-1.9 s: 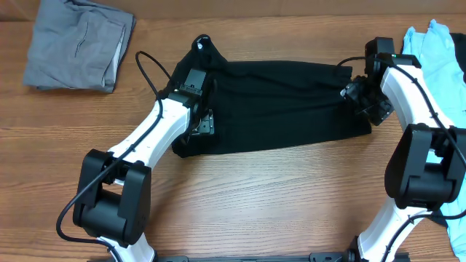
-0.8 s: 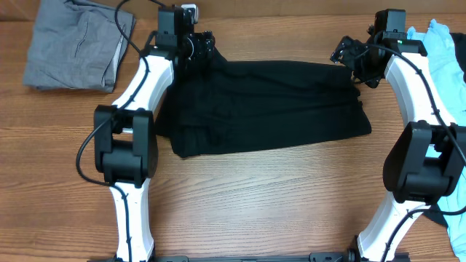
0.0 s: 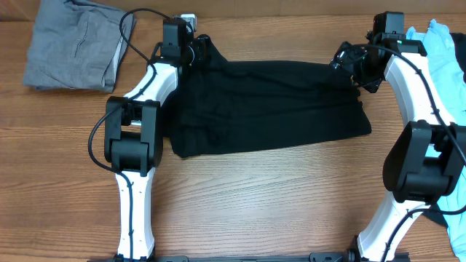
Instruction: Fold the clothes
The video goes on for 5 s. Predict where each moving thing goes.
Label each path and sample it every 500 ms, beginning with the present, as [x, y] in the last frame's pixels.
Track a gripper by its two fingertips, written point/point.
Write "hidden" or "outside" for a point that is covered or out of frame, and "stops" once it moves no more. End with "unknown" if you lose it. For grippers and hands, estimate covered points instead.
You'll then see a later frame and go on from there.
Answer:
robot's left gripper: [191, 44]/[203, 44] [194, 45]/[194, 45] [194, 45]/[194, 45] [194, 46]/[194, 46] [194, 46]/[194, 46] [194, 46]/[194, 46] [192, 20]/[192, 20] [188, 5]/[188, 5] [178, 4]/[178, 4] [182, 37]/[182, 37] [180, 48]/[180, 48]
robot's right gripper: [332, 63]/[358, 80] [337, 58]/[363, 74] [335, 70]/[354, 81] [336, 75]/[354, 85] [341, 75]/[352, 81] [346, 74]/[349, 76] [355, 53]/[355, 53] [364, 42]/[365, 43] [374, 39]/[374, 39] [366, 58]/[366, 58] [366, 65]/[366, 65]

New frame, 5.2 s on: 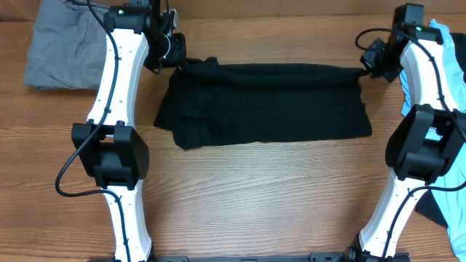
black shirt: [262, 103] [262, 108] [262, 110] [262, 110] [262, 110] [260, 110] [259, 110] [240, 113] [231, 114] stops
robot's left gripper: [180, 62]/[180, 62] [178, 89]/[178, 89] [168, 104]/[168, 104] [157, 117]/[177, 114] [175, 94]/[190, 91] [195, 108]/[195, 108] [181, 121]/[181, 121] [155, 121]/[155, 121] [121, 107]/[138, 99] [113, 108]/[144, 93] [113, 107]/[144, 92]
robot's right gripper: [370, 69]/[370, 69] [378, 82]/[378, 82] [374, 93]/[374, 93] [363, 92]/[380, 105] [355, 84]/[372, 96] [345, 97]/[347, 98] [344, 107]/[344, 107] [336, 108]/[336, 108] [338, 88]/[363, 100] [336, 106]/[361, 120] [319, 108]/[339, 121]

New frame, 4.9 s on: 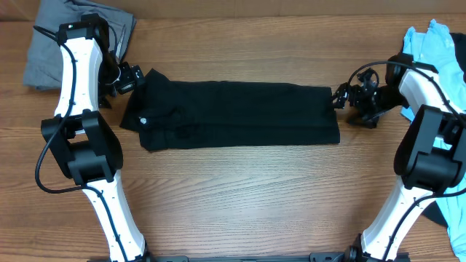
black shirt: [229, 114] [228, 114] [229, 114] [237, 114] [245, 114] [232, 114] [227, 114] stops
robot's right gripper: [324, 107]/[345, 121] [298, 111]/[317, 120] [311, 119]/[315, 121] [337, 121]/[337, 121] [325, 105]/[326, 105] [268, 112]/[269, 112] [245, 111]/[268, 112] [260, 90]/[280, 94] [243, 99]/[255, 102] [235, 98]/[236, 98] [275, 94]/[279, 95]

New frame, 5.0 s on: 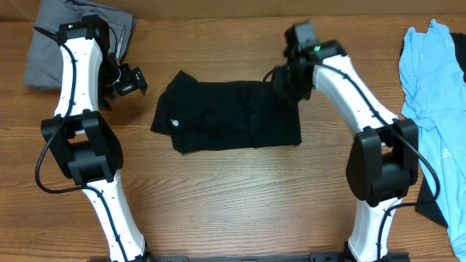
black shirt: [227, 114] [227, 114] [227, 114] [227, 114] [227, 114] [227, 115] [212, 114] [182, 108] [201, 109] [211, 111] [211, 111]
robot's left gripper: [113, 109]/[144, 94] [113, 109]/[144, 94] [113, 108]/[145, 94] [142, 106]/[168, 96] [159, 109]/[181, 99] [178, 108]/[188, 104] [157, 113]/[157, 113] [146, 86]/[147, 86] [207, 89]/[208, 89] [221, 84]/[244, 85] [186, 75]/[210, 74]
robot's right gripper: [275, 94]/[279, 95] [248, 122]/[251, 123] [241, 123]/[250, 123] [331, 68]/[364, 84] [347, 72]/[380, 89] [345, 76]/[378, 93] [335, 82]/[365, 99] [291, 104]/[317, 116] [281, 108]/[307, 120] stops

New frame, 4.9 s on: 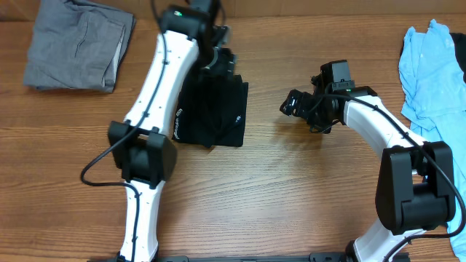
black shirt: [211, 111] [211, 111] [214, 112] [219, 113] [219, 114] [221, 114] [224, 115] [225, 115] stops
robot's left gripper: [204, 75]/[228, 76] [183, 88]/[205, 85] [234, 102]/[254, 103] [228, 84]/[246, 85] [219, 121]/[235, 121] [241, 131]/[257, 132] [241, 103]/[263, 104] [236, 72]/[253, 73] [256, 87]/[271, 89] [263, 85]/[279, 88] [191, 61]/[218, 60]

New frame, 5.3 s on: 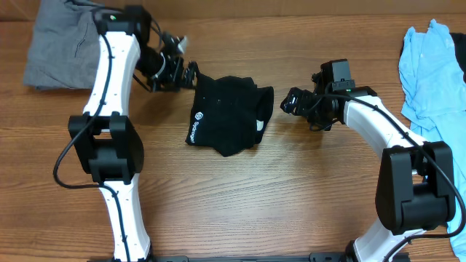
black shirt: [229, 115] [229, 115] [229, 115] [221, 108] [172, 72] [143, 56] [120, 47] [100, 41] [88, 37] [81, 38] [79, 38]
robot's left gripper: [182, 92]/[206, 90] [186, 110]/[208, 108] [205, 108]/[217, 106] [207, 105]/[209, 105] [154, 60]/[155, 60] [126, 40]/[128, 41] [97, 25]/[99, 25] [69, 27]/[71, 27] [53, 27]/[56, 27] [38, 37]/[46, 37] [20, 37]/[54, 32]
robot's right gripper: [282, 106]/[308, 118] [282, 108]/[309, 120] [282, 107]/[309, 119] [282, 107]/[309, 119] [282, 107]/[309, 119] [283, 107]/[309, 120] [283, 108]/[309, 120] [283, 110]/[309, 123] [283, 112]/[310, 125] stops

